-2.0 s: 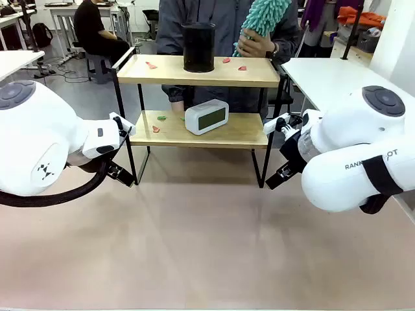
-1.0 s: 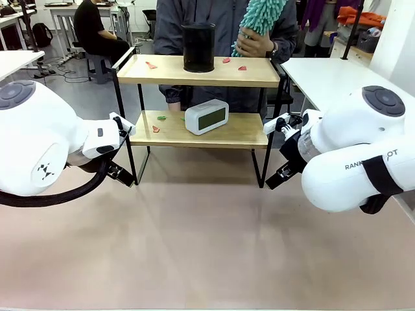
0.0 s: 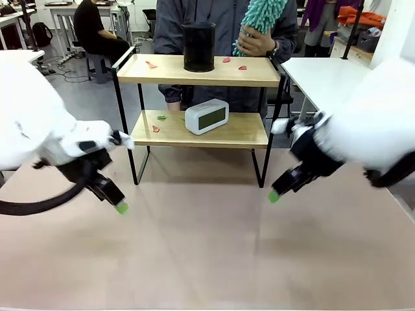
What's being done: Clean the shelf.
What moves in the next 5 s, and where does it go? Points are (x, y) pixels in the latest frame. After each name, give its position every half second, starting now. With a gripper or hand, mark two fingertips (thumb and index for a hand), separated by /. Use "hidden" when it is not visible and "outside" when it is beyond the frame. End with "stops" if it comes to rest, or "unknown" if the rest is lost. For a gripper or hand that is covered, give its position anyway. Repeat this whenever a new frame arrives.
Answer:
turquoise duster: (266, 7) (270, 7) (276, 6) (311, 58) (321, 83) stops
human hand on the right: (268, 29)/(243, 27) (270, 29)/(246, 28) (274, 31)/(250, 30) (292, 61)/(279, 76) (295, 69)/(288, 93) stops
robot's left gripper: (127, 213)/(110, 200) (21, 118)/(13, 125) outside outside stops
robot's right gripper: (293, 190)/(272, 197) (408, 158)/outside outside outside outside outside outside outside (368, 107)/(381, 66) (342, 102)/(345, 66) (338, 107)/(339, 72)

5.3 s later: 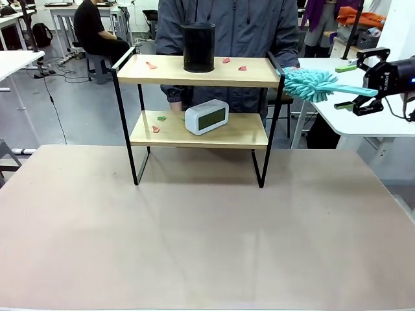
turquoise duster: (322, 86) (322, 87) (323, 88) (330, 95) (364, 123) (399, 151) (399, 149) (399, 147) (399, 146) (399, 145) (397, 72)
black mesh pen holder: (198, 47) (198, 47) (198, 47) (198, 47) (198, 47) (198, 47) (198, 47) (198, 47) (197, 30) (195, 13) (198, 15)
human hand on the left: (182, 121)/(177, 128) (179, 121)/(175, 129) (177, 121)/(173, 129) (174, 121)/(170, 129) (167, 123)/(163, 131) (160, 124)/(156, 132) (182, 83)/(175, 82) (220, 30)/(198, 5) (214, 19)/(198, 7) (207, 7)/(198, 9) (208, 9)/(192, 2)
human hand on the right: (293, 67)/(288, 94) (299, 82)/(290, 104) (304, 97)/(292, 115) (303, 111)/(289, 124) (276, 117)/(271, 128) (248, 123)/(252, 132) (250, 121)/(254, 130) (261, 120)/(263, 130) (255, 120)/(258, 130) (249, 121)/(253, 130) (247, 123)/(250, 132)
robot's right gripper: (331, 96)/(331, 85) (331, 92)/(331, 90) (332, 95)/(332, 91) (336, 97)/(336, 92) outside outside outside outside outside outside outside

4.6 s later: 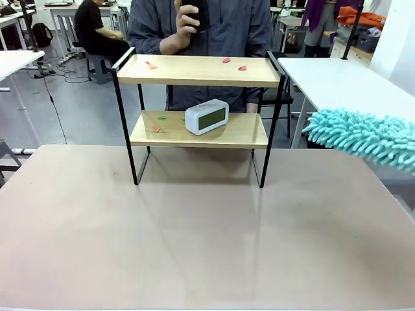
turquoise duster: (399, 145) (397, 53) (374, 53) (337, 46) (300, 39) (283, 50) (271, 59) (251, 63) (227, 65) (204, 68) (227, 69)
black mesh pen holder: (195, 9) (199, 17) (200, 14) (213, 10) (226, 6) (230, 7) (230, 8) (233, 10) (236, 11) (240, 13) (241, 14)
pink paper scrap: (226, 60) (226, 60) (226, 60) (226, 60) (226, 60) (226, 60) (226, 60) (199, 63) (166, 67) (132, 71) (149, 193)
pink paper scrap: (243, 68) (243, 68) (243, 68) (243, 68) (243, 68) (243, 68) (239, 68) (213, 71) (182, 76) (150, 80) (158, 202)
orange paper scrap: (151, 65) (151, 65) (151, 65) (151, 65) (151, 65) (151, 65) (151, 65) (154, 84) (158, 106) (161, 129) (162, 130)
human hand on the left: (206, 5)/(198, 10) (209, 10)/(191, 0) (209, 8)/(193, 0) (220, 4)/(211, 1) (231, 1)/(230, 2) (234, 1)/(236, 6) (235, 1)/(236, 7) (233, 1)/(237, 8) (230, 1)/(239, 9) (227, 0)/(240, 10) (227, 0)/(245, 13)
human hand on the right: (248, 121)/(252, 130) (246, 124)/(250, 132) (248, 122)/(252, 131) (255, 129)/(258, 138) (262, 136)/(264, 144) (263, 138)/(265, 147) (263, 139)/(265, 147) (264, 140)/(267, 148) (266, 141)/(269, 150) stops
robot's right gripper: outside outside outside (382, 64)/(379, 60) (311, 55)/(307, 51) (292, 74)/(288, 72) (284, 86)/(280, 84) (262, 85)/(258, 82) (235, 87)/(231, 85) (228, 87)/(225, 84) (278, 79)/(276, 75)

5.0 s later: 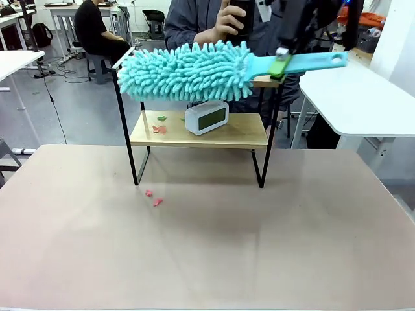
turquoise duster: (227, 69) (243, 65) (266, 52) (371, 36) (403, 95) (383, 117) (384, 119) (385, 120) (385, 120) (385, 120) (381, 137)
black mesh pen holder: (241, 14) (235, 17) (232, 18) (222, 11) (199, 35) (191, 47) stops
white digital clock: (207, 117) (207, 117) (207, 117) (207, 117) (207, 117) (207, 117) (207, 117) (208, 105) (209, 39) (205, 4) (201, 2)
orange paper scrap: (162, 130) (180, 130) stops
human hand on the left: (227, 0)/(245, 13) (224, 0)/(241, 15) (224, 0)/(237, 16) (224, 2)/(224, 10) (213, 29)/(180, 11) (210, 29)/(181, 4) (222, 81)/(184, 87) (219, 89)/(185, 107) (202, 40)/(210, 40) (193, 9)/(216, 3) (193, 6)/(212, 0)
human hand on the right: (267, 142)/(270, 152) (263, 139)/(265, 148) (263, 139)/(265, 147) (263, 138)/(265, 146) (263, 137)/(265, 145) (263, 137)/(265, 146) (263, 137)/(265, 146) (263, 137)/(265, 145) (260, 128)/(262, 137) (255, 122)/(257, 131) (250, 122)/(253, 132)
robot's right gripper: (278, 79)/(276, 75) (295, 74)/(294, 69) (326, 67)/(327, 60) outside outside outside outside outside outside outside outside

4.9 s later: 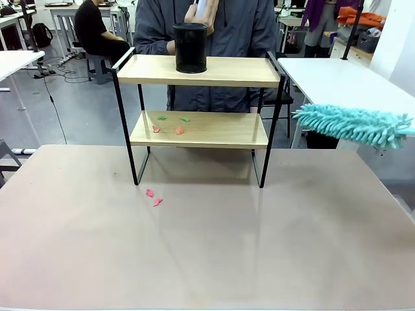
turquoise duster: (383, 128) (376, 174) (372, 176) (362, 175) (322, 161) (290, 137) (270, 127) (266, 128) (257, 122) (247, 118) (237, 118)
black mesh pen holder: (191, 48) (191, 48) (191, 48) (191, 48) (191, 48) (191, 48) (191, 48) (191, 48) (191, 48) (189, 48) (180, 48)
white digital clock: (202, 2) (200, 3) (210, 2) (220, 1) (229, 1) (234, 1) (238, 1) (239, 1) (237, 1) stops
two-tier wooden shelf: (198, 113) (198, 113) (198, 113) (198, 113) (198, 113) (198, 113) (198, 113) (198, 113) (198, 113) (197, 113) (189, 114)
orange paper scrap: (180, 130) (180, 130) (180, 130) (180, 130) (180, 130) (180, 130) (180, 130) (180, 130) (180, 130) (178, 130) (171, 130)
small orange paper scrap: (156, 129) (156, 129) (156, 129) (156, 129) (156, 129) (156, 129) (156, 129) (156, 129) (156, 129) (154, 129) (147, 129)
human hand on the left: (194, 5)/(212, 0) (192, 7)/(210, 0) (202, 3)/(220, 0) (213, 0)/(230, 0) (222, 1)/(239, 0) (227, 0)/(244, 0) (231, 0)/(248, 0) (232, 0)/(249, 0) (231, 0)/(247, 0) stops
human hand on the right: (250, 122)/(253, 132) (251, 122)/(254, 132) (258, 131)/(260, 139) (265, 137)/(267, 146) (271, 136)/(274, 146) (278, 134)/(282, 145) (280, 136)/(284, 147) (280, 136)/(284, 147) (278, 137)/(282, 147) (274, 137)/(278, 148) (270, 139)/(274, 149)
robot's right gripper: outside outside outside outside (360, 171)/(357, 167) (323, 149)/(321, 146) (292, 148)/(290, 145) (289, 149)/(286, 147) (274, 144)/(272, 142) (259, 138)/(256, 136) (249, 139)/(245, 137)

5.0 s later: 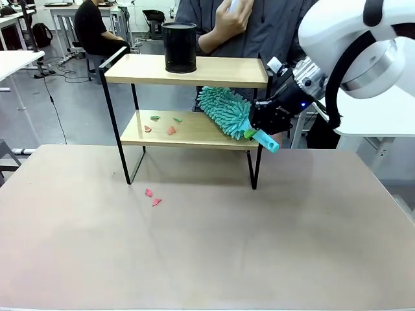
turquoise duster: (237, 118) (241, 116) (245, 114) (243, 114) (233, 116) (222, 119) (207, 128) (187, 133) (179, 133) (171, 136) (161, 141)
orange paper scrap: (171, 130) (171, 130) (171, 130) (171, 130) (171, 130) (171, 130) (171, 130) (161, 131) (154, 132) (147, 154) (138, 183)
green paper scrap: (155, 118) (155, 118) (155, 118) (155, 118) (155, 118) (155, 118) (155, 118) (148, 117) (142, 117) (133, 138) (123, 164)
green paper scrap: (177, 120) (177, 120) (177, 120) (177, 120) (177, 120) (176, 120) (171, 120) (155, 121) (146, 121) (142, 144) (138, 172)
robot's right gripper: (249, 139)/(245, 137) (248, 138)/(245, 137) (258, 131)/(254, 130) (252, 141)/(249, 139) (238, 148)/(234, 147) (234, 148)/(230, 147) (222, 160)/(218, 159) (200, 162)/(196, 162) (194, 161)/(190, 161) (190, 162)/(186, 162) (181, 167)/(177, 168)

